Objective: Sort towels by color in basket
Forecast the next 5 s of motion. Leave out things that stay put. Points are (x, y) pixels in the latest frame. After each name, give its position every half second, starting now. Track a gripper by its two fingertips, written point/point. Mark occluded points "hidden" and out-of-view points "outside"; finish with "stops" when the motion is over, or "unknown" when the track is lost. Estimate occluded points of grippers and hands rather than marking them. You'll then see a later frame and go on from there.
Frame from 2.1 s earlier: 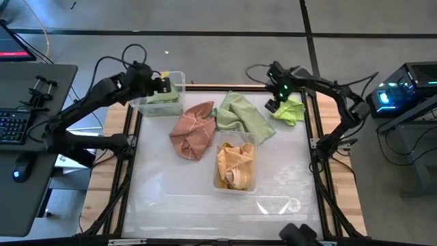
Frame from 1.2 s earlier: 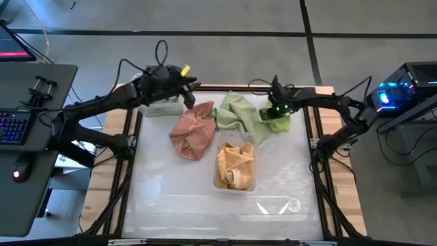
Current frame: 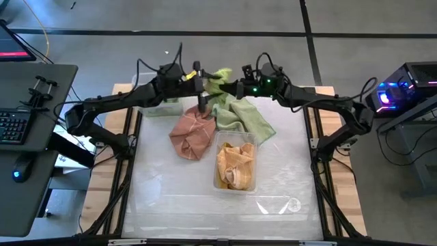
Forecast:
lime green towel: (218, 87) (197, 88) (177, 89) (161, 91) (161, 92) (162, 93) stops
robot's left gripper: (221, 78)/(223, 92) (221, 87)/(222, 95) (185, 78)/(185, 79) (157, 82)/(159, 83) (159, 95)/(165, 98) (150, 85)/(158, 88) (151, 80)/(160, 84) (155, 86)/(162, 89) (164, 94)/(166, 95) (157, 84)/(164, 88) (170, 86)/(173, 88)
robot's right gripper: (218, 87)/(218, 87) (217, 91)/(218, 90) (220, 76)/(221, 74) (221, 71)/(223, 70) (218, 80)/(220, 78) (218, 81)/(220, 79) (218, 82)/(220, 80) (219, 82)/(221, 80) (219, 82)/(221, 80) (224, 92)/(228, 91) (226, 94)/(229, 93)

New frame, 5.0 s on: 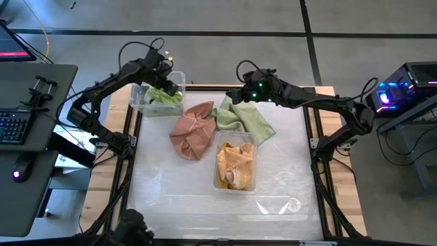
pink towel: (193, 131) (193, 131) (193, 131) (193, 131) (193, 131) (193, 131) (193, 131) (202, 118) (210, 107) (208, 107) (214, 109)
robot's left gripper: (170, 86)/(173, 88) (164, 73)/(166, 74) (175, 90)/(178, 93) (193, 123)/(194, 127) (196, 139)/(201, 145) (194, 144)/(199, 149) (196, 142)/(197, 143) (194, 124)/(194, 124) (206, 104)/(206, 104) (214, 103)/(214, 103) (215, 103)/(215, 104)
robot's right gripper: (226, 94)/(229, 93) (224, 97)/(228, 96) (225, 95)/(229, 94) (228, 105)/(232, 102) (249, 130)/(251, 125) (250, 123)/(252, 118) (241, 108)/(243, 104) (240, 97)/(241, 92) (228, 97)/(229, 89) (218, 112)/(217, 103) (218, 115)/(217, 107)

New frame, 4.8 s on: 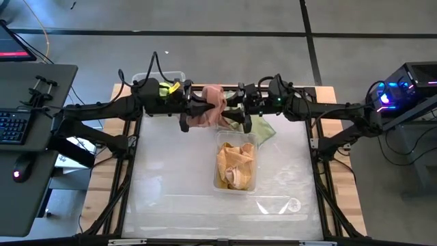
pink towel: (209, 108) (221, 109) (233, 111) (236, 131) (233, 158) (231, 157) (233, 160) (234, 160) (235, 160) (236, 160) (238, 163)
robot's left gripper: (215, 103)/(215, 103) (215, 102)/(215, 104) (213, 101)/(214, 107) (212, 102)/(213, 108) (203, 143)/(201, 149) (199, 155)/(196, 162) (202, 139)/(202, 146) (195, 144)/(194, 151) (200, 149)/(200, 155) (221, 153)/(220, 155) (224, 159)/(224, 160)
robot's right gripper: (218, 114)/(217, 106) (218, 113)/(217, 109) (234, 105)/(234, 104) (252, 120)/(252, 120) (233, 148)/(233, 148) (237, 152)/(237, 152) (240, 165)/(240, 165) (237, 174)/(240, 171) (271, 178)/(276, 175) (251, 170)/(251, 169) (231, 152)/(231, 152)

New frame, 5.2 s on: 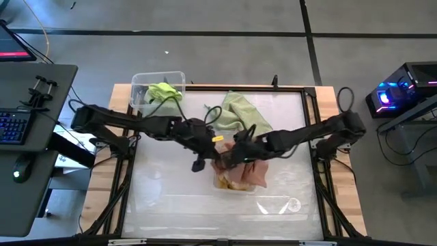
pink towel: (239, 164) (240, 165) (234, 162) (234, 162) (234, 161) (233, 162) (233, 164) (233, 165) (233, 164) (232, 164) (229, 165)
robot's left gripper: (221, 158)/(221, 159) (202, 141)/(202, 142) (193, 135)/(193, 137) (197, 147)/(197, 148) (200, 149)/(200, 150) stops
robot's right gripper: (230, 156)/(230, 156) (233, 159)/(233, 159) (252, 157)/(252, 157) (264, 158)/(264, 158) (255, 152)/(255, 152) (244, 152)/(244, 152) (227, 160)/(227, 160) (230, 159)/(230, 159) (251, 165)/(258, 160) (247, 163)/(252, 161) (231, 159)/(231, 159)

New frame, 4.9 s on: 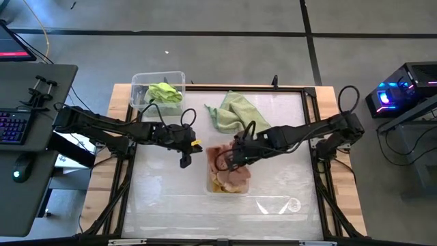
robot's left gripper: (202, 150)/(202, 151) (203, 148)/(203, 149) (202, 148)/(203, 150) (199, 149)/(199, 150) (196, 145)/(196, 147) stops
robot's right gripper: (235, 160)/(236, 160) (228, 168)/(229, 168) (222, 170)/(227, 167) (229, 151)/(231, 150) (226, 164)/(226, 164) (222, 165)/(226, 162) (219, 160)/(223, 157) (230, 163)/(233, 161) (232, 167)/(235, 165) (230, 165)/(233, 163) (237, 171)/(241, 170)

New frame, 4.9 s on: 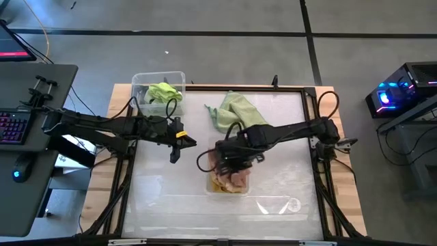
pale green towel: (242, 118) (242, 118) (242, 118) (242, 118) (242, 119) (238, 118) (216, 111) (202, 93) (189, 75) (175, 57) (168, 84)
robot's left gripper: (196, 143)/(196, 145) (196, 143)/(196, 145) (196, 144)/(196, 145) (196, 139)/(196, 140) (195, 124)/(196, 125) (194, 102)/(194, 103) (203, 84)/(205, 87) (202, 71)/(206, 84) (211, 78)/(212, 89) (173, 52)/(174, 53) (159, 78)/(160, 79)
robot's right gripper: (232, 171)/(236, 170) (227, 172)/(231, 171) (225, 167)/(228, 165) (243, 109)/(248, 106) (236, 110)/(244, 106) (241, 123)/(244, 120) (224, 101)/(224, 101) (207, 75)/(207, 75) (199, 81)/(199, 81) (205, 54)/(206, 49) (209, 44)/(212, 39)

